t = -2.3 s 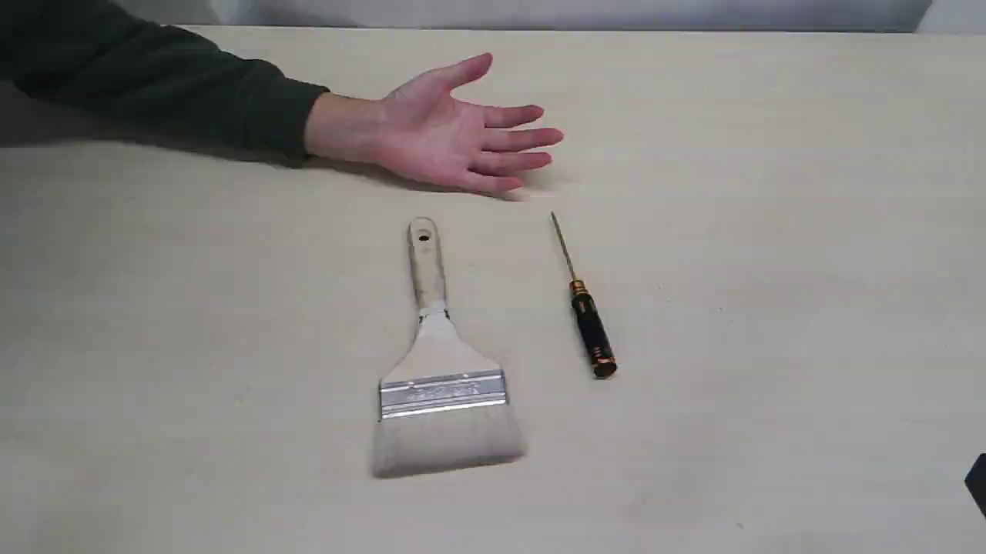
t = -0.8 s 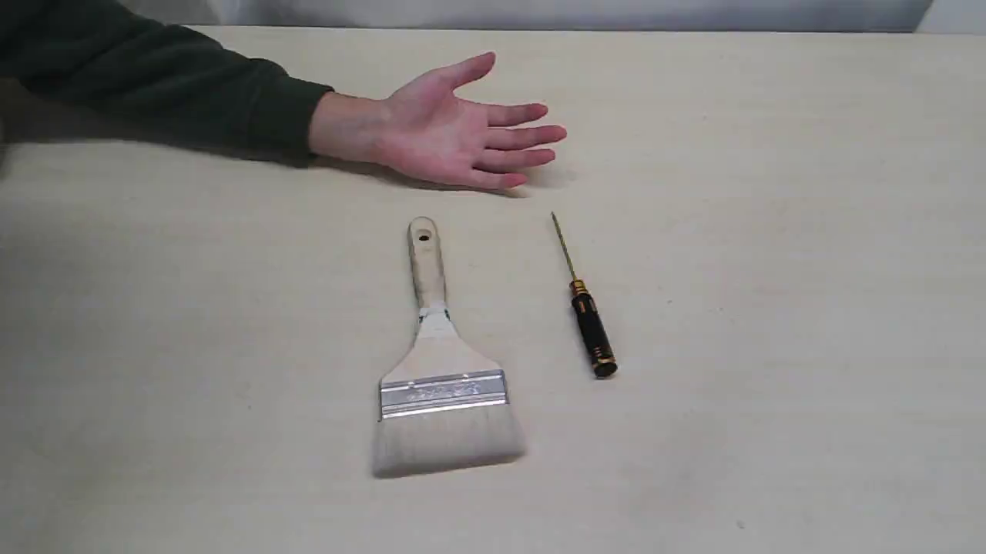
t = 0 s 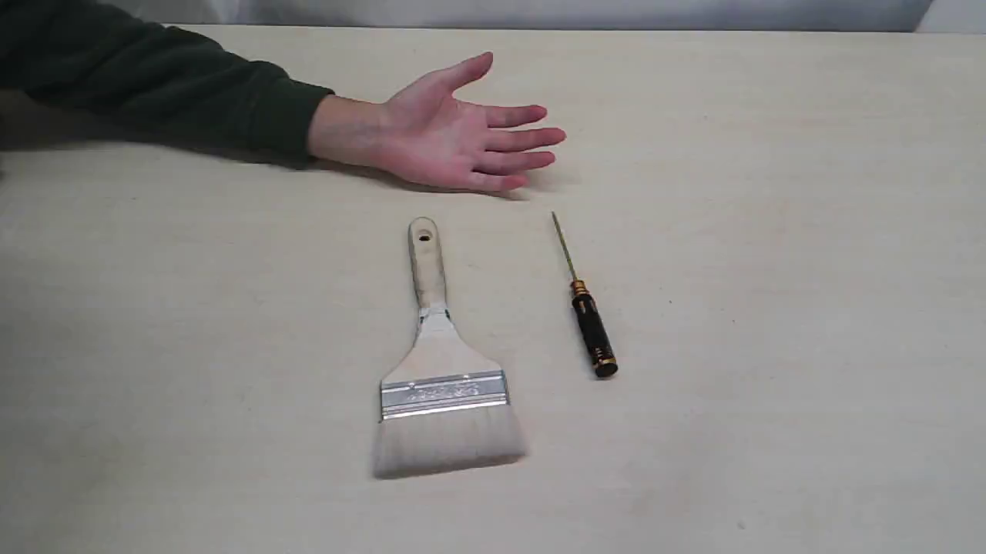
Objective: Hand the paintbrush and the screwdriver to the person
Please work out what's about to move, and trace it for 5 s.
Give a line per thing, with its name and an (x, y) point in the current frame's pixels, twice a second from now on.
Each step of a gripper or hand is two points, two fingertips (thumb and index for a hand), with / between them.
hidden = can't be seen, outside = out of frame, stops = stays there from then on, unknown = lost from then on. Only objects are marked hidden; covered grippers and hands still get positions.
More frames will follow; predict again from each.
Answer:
black and gold screwdriver: (584, 303) (584, 303) (584, 303) (584, 303) (583, 301) (573, 260) (550, 134) (503, 103) (464, 89) (459, 99) (411, 14)
person's hand: (490, 55)/(545, 111) (491, 55)/(545, 109) (490, 54)/(546, 109) (489, 53)/(547, 109) (489, 53)/(547, 110) (490, 54)/(547, 112) (490, 54)/(547, 112) (490, 55)/(548, 112) (490, 55)/(549, 112) (482, 66)/(547, 119) (401, 2)/(436, 26)
robot's right gripper: outside (663, 83)/(669, 81) (597, 239)/(649, 227) (563, 320)/(623, 303) (565, 342)/(618, 325) (586, 337)/(607, 328) (549, 200)/(573, 192) (484, 77)/(507, 71) (464, 123)/(485, 117) (451, 130)/(502, 117) (454, 88)/(512, 74)

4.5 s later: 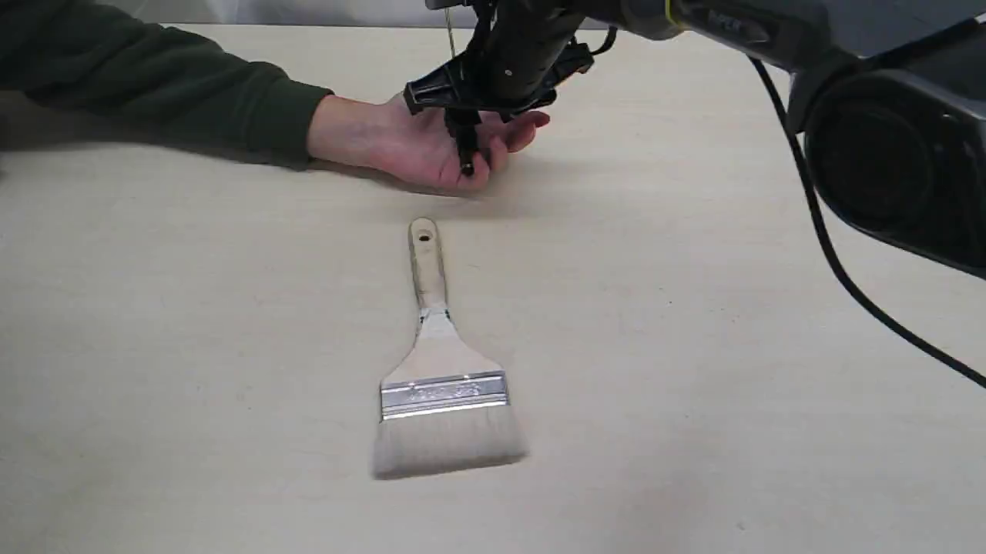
black and gold screwdriver: (459, 99) (411, 14) hidden hidden (8, 340) stops
wide paintbrush with wooden handle: (442, 363) (442, 363) (442, 363) (442, 363) (442, 363) (442, 363) (427, 360) (405, 353) (400, 349) (444, 348) (479, 356)
person's hand: (482, 66)/(547, 119) (401, 2)/(436, 26) (71, 255)/(80, 292) (3, 339)/(6, 393) (6, 89)/(21, 125) (324, 44)/(371, 89) (482, 54)/(544, 106) stops
robot's right gripper: (451, 130)/(502, 117) (454, 88)/(512, 74) (425, 246)/(481, 224) (407, 320)/(463, 296) (410, 342)/(469, 317) (408, 354)/(467, 329) (402, 357)/(462, 333) (360, 333)/(434, 310) (368, 316)/(444, 301) (418, 320)/(465, 306) (445, 335)/(475, 321)

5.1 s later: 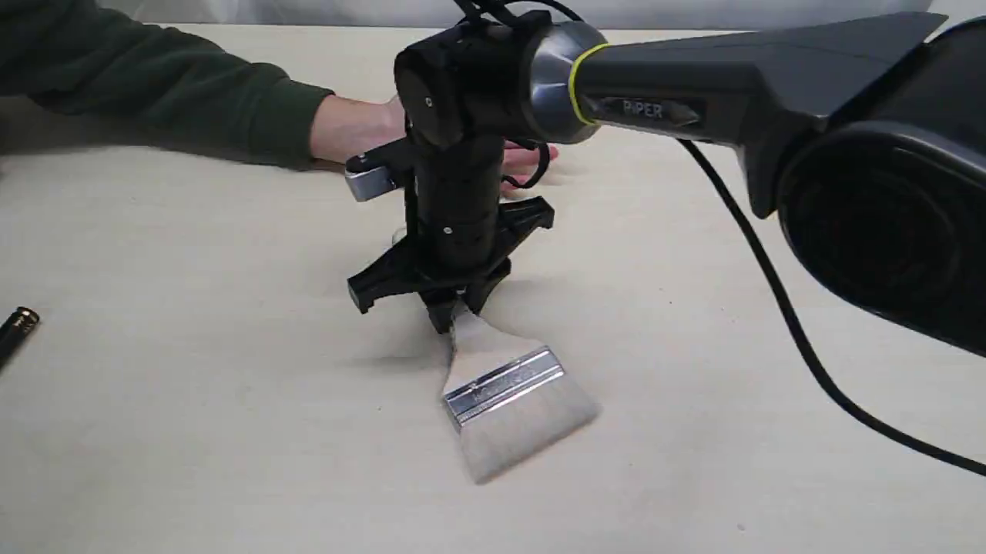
wide paintbrush with wooden handle: (485, 359) (470, 352) (487, 222) (502, 114) (505, 135) (446, 72) (189, 118) (21, 245) (5, 254) hidden hidden
person's hand: (482, 54)/(544, 106) (487, 54)/(553, 108) (488, 54)/(555, 108) (487, 54)/(556, 111) (476, 60)/(544, 99) (420, 18)/(478, 30) (160, 84)/(182, 119) outside outside (2, 388)/(14, 454) (0, 399)/(6, 471)
robot's right gripper: (441, 337)/(471, 322) (415, 313)/(446, 299) (440, 176)/(472, 163) (464, 66)/(494, 59) (470, 95)/(505, 87) (484, 23)/(546, 9) (551, 52)/(593, 44) (682, 186)/(714, 181) (784, 317)/(814, 313) (859, 324)/(887, 315) (936, 302)/(968, 285)

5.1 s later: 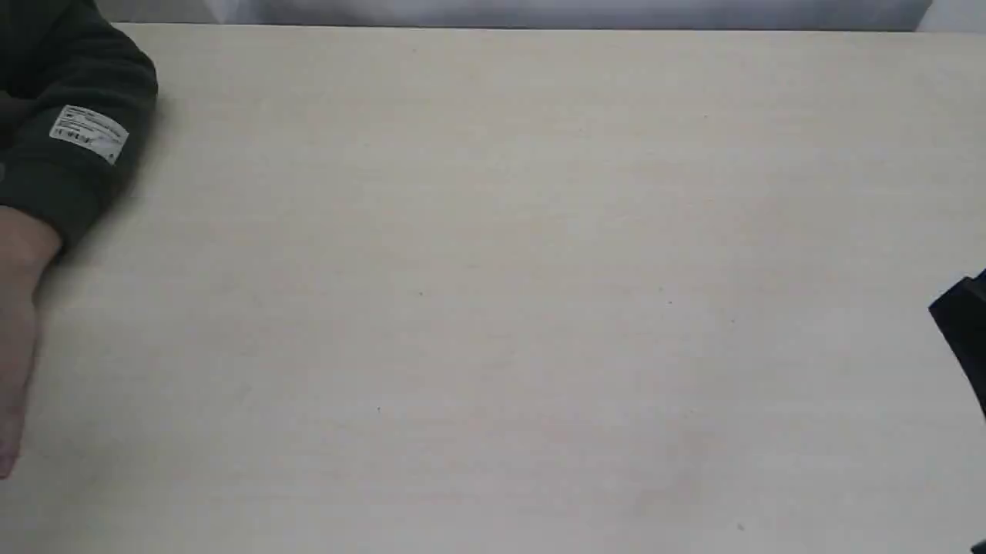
person's hand: (0, 402)/(5, 474) (0, 402)/(5, 475) (0, 402)/(5, 475) (0, 402)/(5, 475) (0, 402)/(5, 475) (0, 402)/(5, 475) (0, 402)/(5, 475) (0, 402)/(5, 475) (0, 402)/(5, 475) (0, 389)/(5, 456) (0, 368)/(6, 426)
robot's right gripper: (948, 299)/(983, 281) (947, 301)/(979, 285) (948, 300)/(978, 285) (915, 334)/(954, 311) outside outside outside outside stops

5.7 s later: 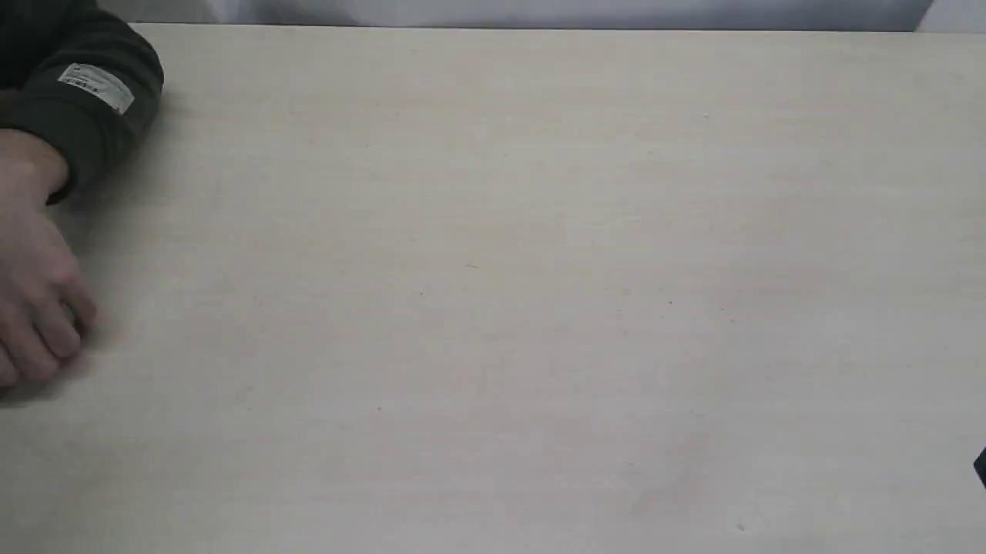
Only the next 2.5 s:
black and gold screwdriver: hidden hidden hidden hidden (14, 55) (304, 175)
person's hand: (0, 339)/(8, 383) (0, 343)/(12, 388) (0, 343)/(12, 390) (0, 297)/(10, 339) (16, 130)/(35, 170) (289, 154)/(317, 166)

